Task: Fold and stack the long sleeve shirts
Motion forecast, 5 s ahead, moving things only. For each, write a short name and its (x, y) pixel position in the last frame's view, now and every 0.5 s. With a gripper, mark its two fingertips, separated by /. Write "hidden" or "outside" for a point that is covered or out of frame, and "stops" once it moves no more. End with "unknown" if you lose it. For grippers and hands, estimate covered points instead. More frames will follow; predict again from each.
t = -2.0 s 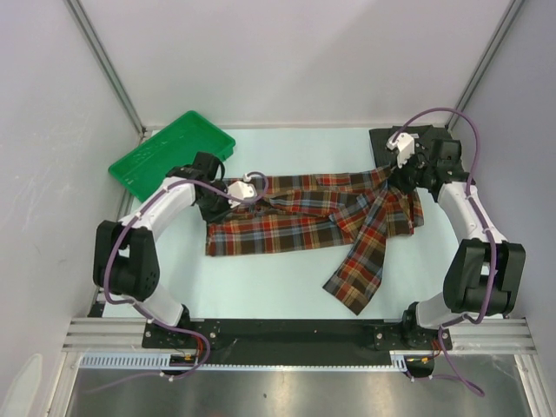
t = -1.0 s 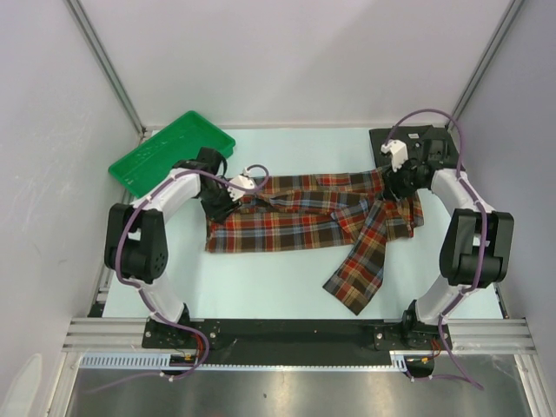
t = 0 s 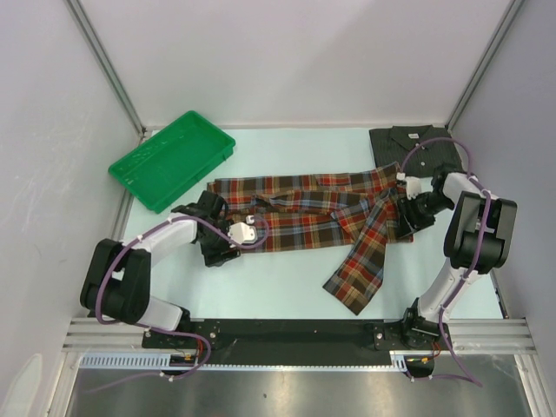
red plaid long sleeve shirt: (321, 223) (321, 223) (321, 223) (318, 232) (318, 233) (318, 233) (318, 233) (316, 226) (314, 215) stops
robot's left gripper: (217, 246)/(220, 264) (215, 246)/(217, 257) (215, 251)/(215, 251) (209, 253)/(210, 264) (230, 206)/(240, 232) (215, 188)/(238, 212) (212, 215)/(234, 237) (213, 191)/(235, 214) (212, 158)/(236, 177) (208, 160)/(233, 175) (204, 168)/(228, 177)
robot's right gripper: (399, 236)/(407, 233) (407, 238)/(415, 237) (405, 239)/(405, 239) (404, 253)/(408, 252) (378, 247)/(384, 223) (342, 286)/(333, 262) (334, 292)/(330, 283) (327, 210)/(327, 210) (334, 130)/(334, 130) (333, 119)/(333, 119) (293, 179)/(293, 179)

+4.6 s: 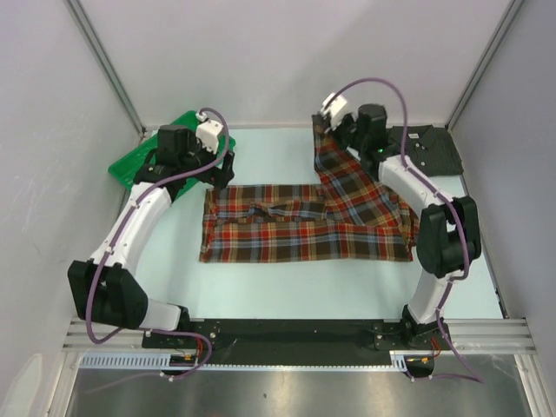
robot's left gripper: (207, 161)/(232, 174) (202, 169)/(226, 178) (189, 187)/(212, 190) (197, 196)/(218, 200) (241, 228)/(252, 230) (246, 232)/(259, 231) (253, 232)/(253, 232) (247, 232)/(247, 232) (240, 229)/(240, 229) (226, 223)/(240, 231) (228, 180)/(238, 193)
robot's right gripper: (327, 130)/(327, 130) (290, 183)/(290, 183) (275, 184)/(275, 184) (269, 237)/(274, 212) (339, 218)/(349, 205) (373, 222)/(387, 215) (392, 229)/(404, 227) (389, 229)/(395, 228) (388, 223)/(388, 223) (395, 222)/(402, 221) (407, 236)/(415, 240)

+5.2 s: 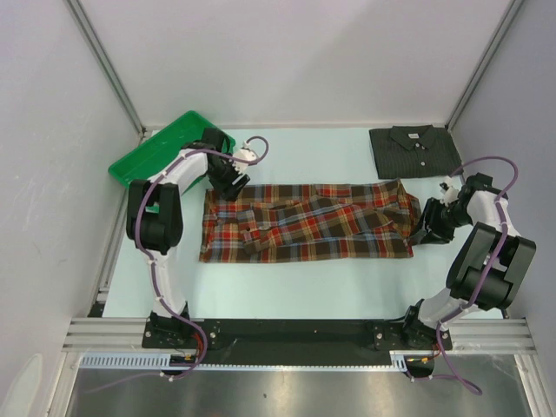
red plaid long sleeve shirt: (308, 222) (308, 222) (302, 223) (286, 220) (275, 212) (270, 208) (269, 208) (269, 208) (280, 206) (295, 203) (295, 203)
robot's left gripper: (226, 186)/(235, 200) (224, 181)/(233, 195) (219, 201)/(219, 201) (197, 218)/(197, 218) (191, 223)/(191, 224) (192, 236)/(195, 238) (193, 234)/(200, 240) (186, 227)/(199, 236) (183, 221)/(197, 230) (200, 229)/(210, 240) (225, 226)/(230, 229)
robot's right gripper: (411, 236)/(420, 241) (414, 244)/(421, 249) (407, 244)/(411, 247) (386, 215)/(386, 215) (369, 176)/(369, 176) (353, 152)/(356, 152) (357, 140)/(371, 138) (329, 194)/(340, 199) (325, 205)/(325, 205) (344, 188)/(352, 190) (357, 209)/(366, 215)

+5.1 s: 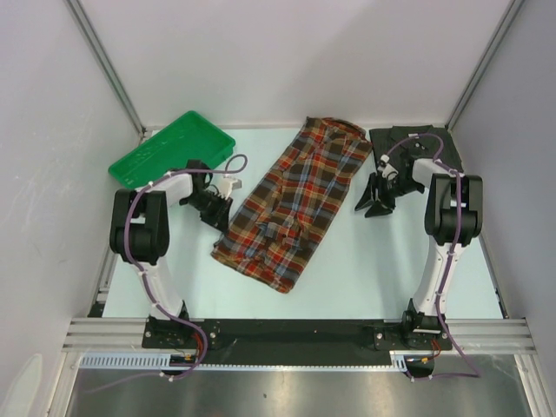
red plaid long sleeve shirt: (295, 203) (295, 219) (295, 225) (299, 217) (300, 216) (300, 216) (300, 216) (300, 217) (299, 219) (300, 189) (301, 184)
robot's left gripper: (227, 233)/(229, 234) (240, 282)/(243, 286) (227, 239)/(234, 244) (234, 233)/(242, 235) (226, 212)/(242, 224) (245, 211)/(251, 239) (256, 281)/(246, 308) (261, 282)/(258, 289) (255, 290)/(255, 290) (267, 217)/(267, 217) (270, 189)/(270, 189)
robot's right gripper: (356, 210)/(365, 216) (356, 210)/(363, 215) (338, 192)/(345, 196) (337, 180)/(337, 180) (352, 165)/(369, 167) (342, 218)/(351, 190) (350, 312)/(339, 290) (333, 289)/(330, 284) (333, 291)/(333, 291) (328, 213)/(328, 213) (329, 192)/(329, 192)

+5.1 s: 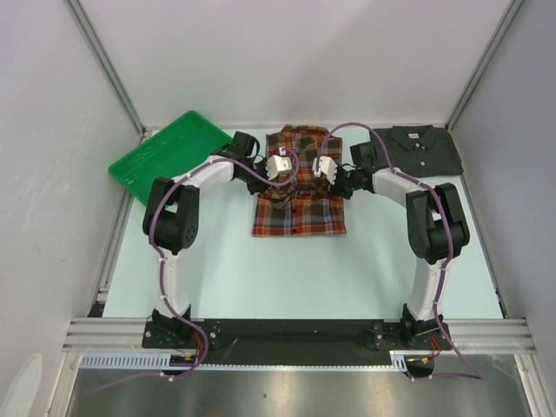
robot's left gripper: (270, 190)/(270, 190) (253, 163)/(263, 173) (259, 197)/(267, 203) (280, 234)/(287, 230) (268, 230)/(276, 228) (288, 218)/(298, 211) (286, 198)/(295, 195) (282, 197)/(291, 190) (268, 191)/(278, 183) (277, 212)/(286, 206) (272, 226)/(281, 218)
robot's right gripper: (329, 192)/(329, 192) (339, 180)/(351, 164) (321, 196)/(326, 194) (313, 233)/(317, 237) (320, 221)/(328, 228) (304, 206)/(311, 215) (312, 187)/(318, 197) (315, 180)/(320, 191) (325, 176)/(331, 186) (310, 190)/(316, 199) (318, 212)/(324, 222)

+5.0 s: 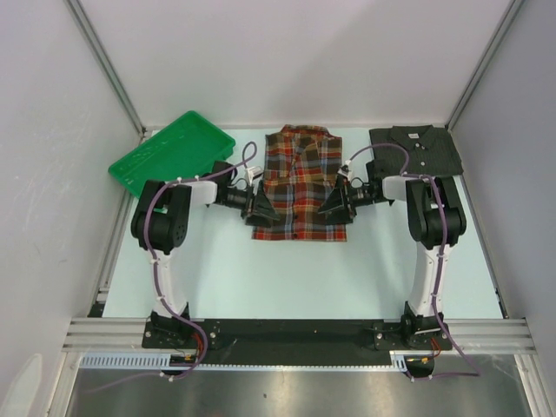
red plaid long sleeve shirt: (301, 185) (301, 185) (301, 185) (301, 185) (301, 185) (301, 185) (301, 190) (301, 203) (301, 212) stops
robot's left gripper: (272, 226)/(281, 218) (312, 237)/(321, 236) (313, 210)/(322, 209) (309, 188)/(321, 182) (274, 177)/(290, 195) (285, 235)/(286, 255) (292, 236)/(292, 236) (292, 264)/(292, 264) (290, 269)/(290, 269) (293, 218)/(293, 219) (294, 218)/(294, 220)
robot's right gripper: (318, 212)/(324, 222) (340, 201)/(347, 210) (334, 206)/(341, 215) (324, 213)/(331, 225) (325, 193)/(330, 198) (316, 196)/(321, 200) (320, 194)/(325, 198) (305, 207)/(310, 209) (301, 242)/(303, 243) (312, 206)/(320, 207) (332, 216)/(342, 217)

